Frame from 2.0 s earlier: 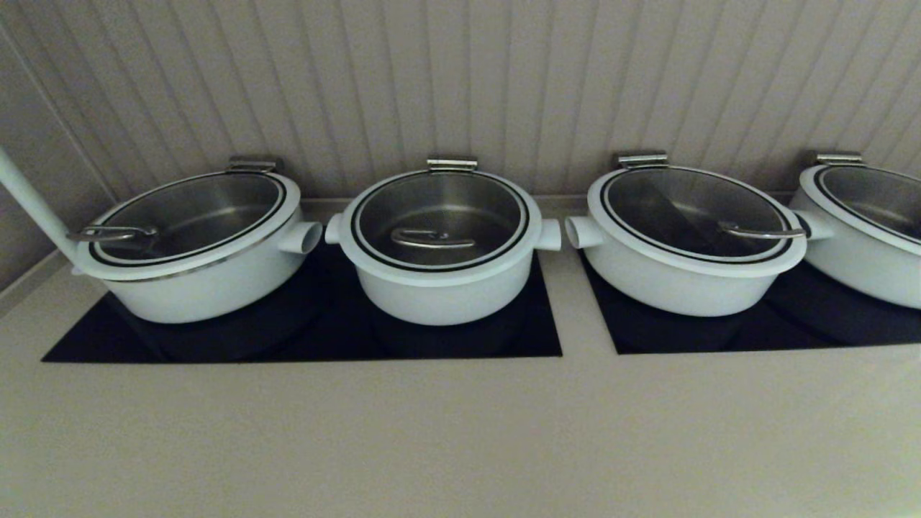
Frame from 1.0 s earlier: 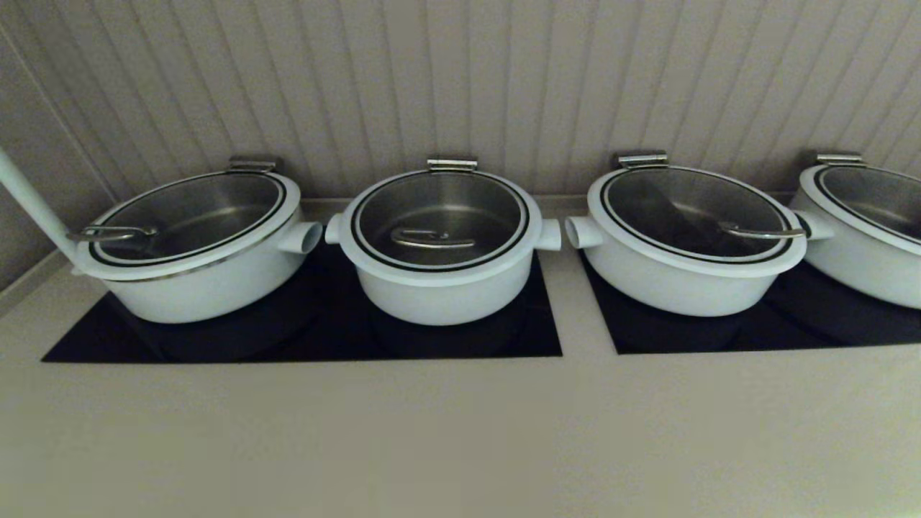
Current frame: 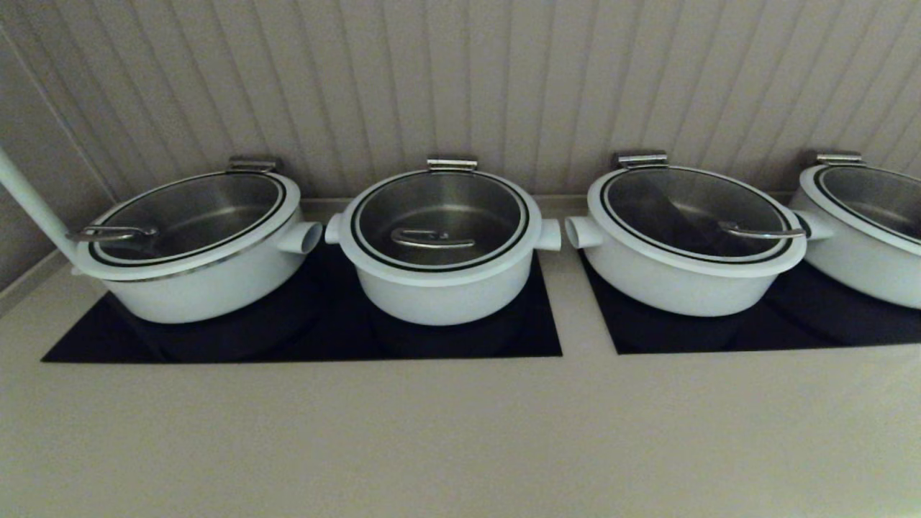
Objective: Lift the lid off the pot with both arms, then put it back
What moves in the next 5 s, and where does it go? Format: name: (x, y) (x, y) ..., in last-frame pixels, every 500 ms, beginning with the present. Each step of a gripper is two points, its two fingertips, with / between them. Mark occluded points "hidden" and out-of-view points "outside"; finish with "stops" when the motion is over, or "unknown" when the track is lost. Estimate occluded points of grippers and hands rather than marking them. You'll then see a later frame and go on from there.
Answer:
robot's right gripper: outside (879, 468)/(878, 462) (746, 381)/(745, 377) (620, 348)/(620, 345) (520, 280)/(521, 278) (456, 273)/(458, 271) (437, 244)/(438, 242) (430, 239)/(432, 237) (412, 240)/(415, 238) (391, 247)/(393, 245) (402, 280)/(404, 278)

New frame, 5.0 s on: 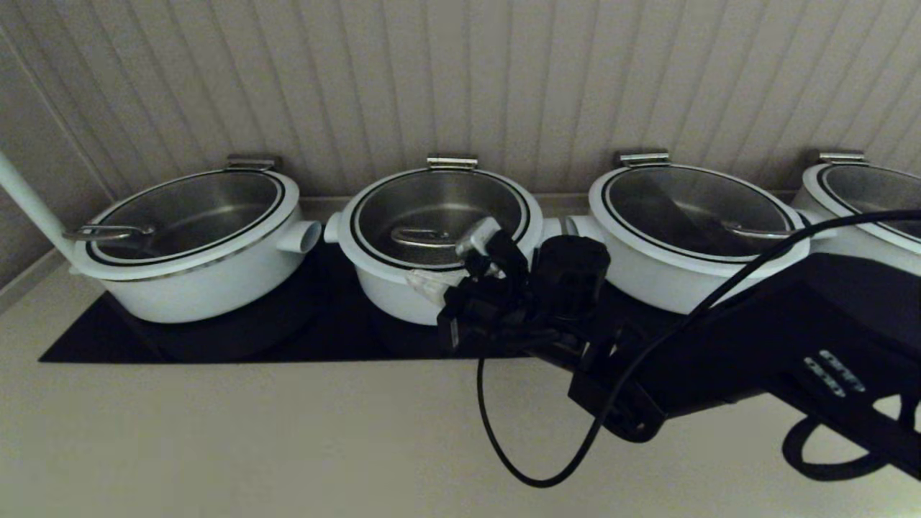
glass pot lid with white rim and metal handle: (440, 224) (440, 224) (440, 224) (439, 223) (439, 220) (437, 211) (437, 206) (437, 204) (437, 194) (437, 191) (436, 186)
robot's right gripper: (402, 280)/(404, 278) (417, 272)/(419, 270) (424, 253)/(426, 251) (418, 245)/(420, 244) (413, 229)/(415, 227) (411, 206)/(413, 204) (412, 194)/(414, 193) (420, 193)/(422, 191) (430, 171)/(432, 170) (430, 166)/(432, 165) (432, 155)/(434, 154)

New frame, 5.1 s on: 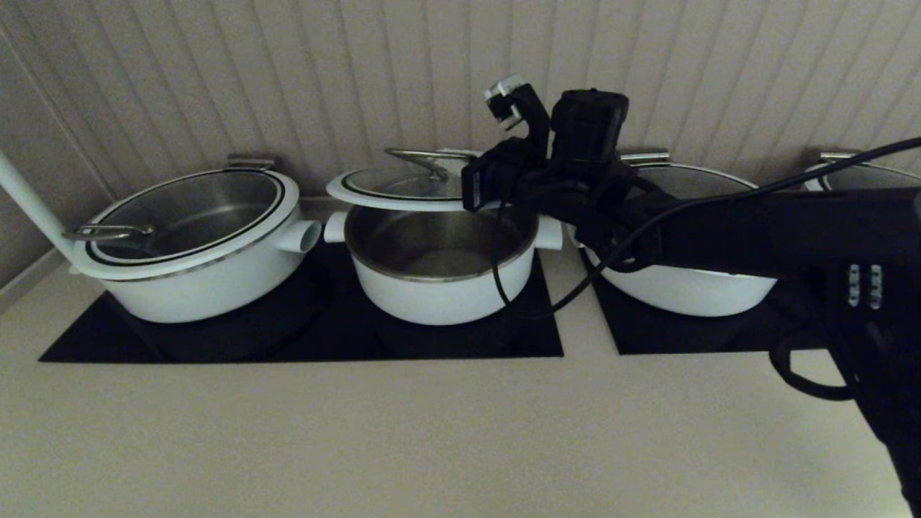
robot's right gripper: (432, 155)/(434, 153) (432, 160)/(434, 159) (435, 162)/(437, 161) (440, 174)/(442, 173) (447, 184)/(449, 183) (453, 190)/(454, 188) (458, 198)/(460, 197) (466, 201)/(468, 200) (487, 203)/(489, 202) (515, 242)/(517, 240) (527, 291)/(529, 290)

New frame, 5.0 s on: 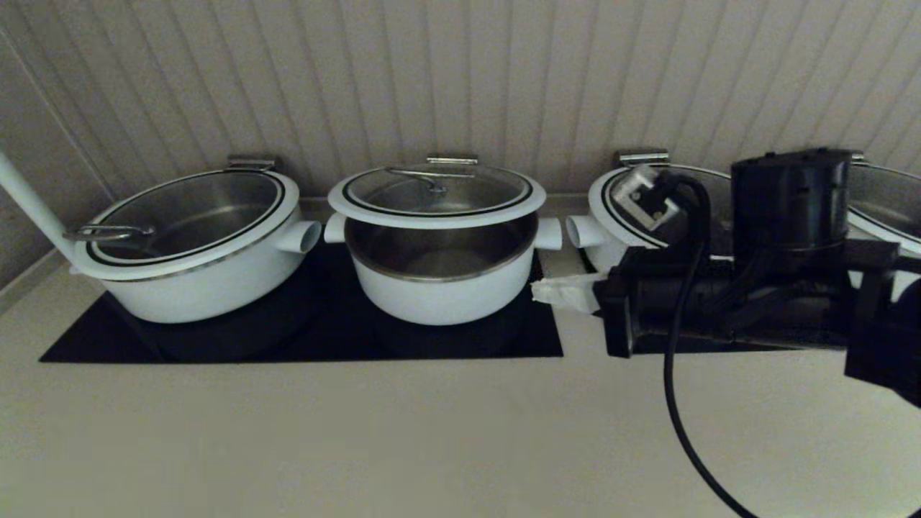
glass pot lid with white rim and metal handle: (437, 196) (437, 196) (437, 196) (437, 196) (437, 196) (437, 196) (437, 196) (436, 188) (436, 171) (436, 161) (436, 154)
robot's right gripper: (527, 291)/(529, 290) (521, 288)/(523, 287) (512, 275)/(513, 273) (505, 268)/(507, 267) (487, 267)/(489, 265) (481, 252)/(483, 250) (484, 241)/(486, 239) (489, 218)/(490, 216) (485, 199)/(487, 198) (482, 173)/(484, 172) (482, 173)/(484, 171)

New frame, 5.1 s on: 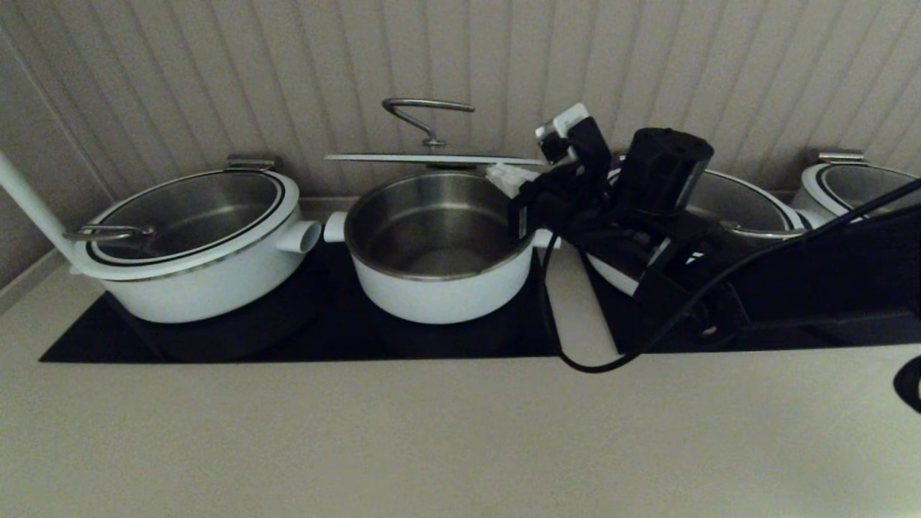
glass pot lid with white rim and metal handle: (436, 152) (436, 145) (436, 140) (436, 133) (436, 125) (436, 120) (436, 112) (436, 101) stops
robot's right gripper: (482, 170)/(484, 169) (483, 157)/(485, 156) (484, 149)/(486, 147) (492, 137)/(494, 136) (499, 127)/(501, 125) (498, 120)/(500, 119) (503, 109)/(505, 107) (502, 88)/(505, 86) (501, 76)/(503, 74) (501, 78)/(503, 77) (502, 88)/(504, 87)

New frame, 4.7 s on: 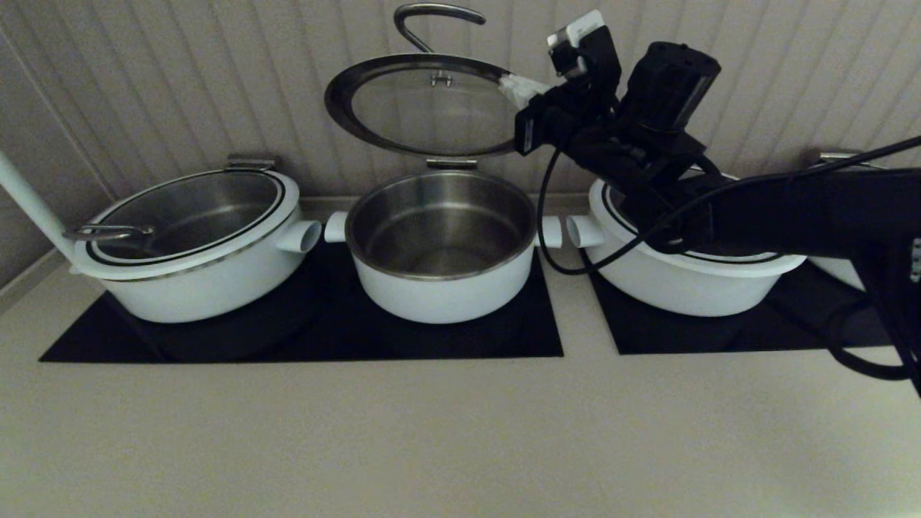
robot's right gripper: (501, 80)/(503, 79) (503, 93)/(505, 92) (506, 101)/(508, 100) (509, 120)/(512, 118) (523, 136)/(525, 135) (540, 127)/(542, 125) (589, 96)/(591, 94) (593, 53)/(594, 51) (567, 91)/(567, 90) (592, 88)/(593, 86) (587, 69)/(588, 67)

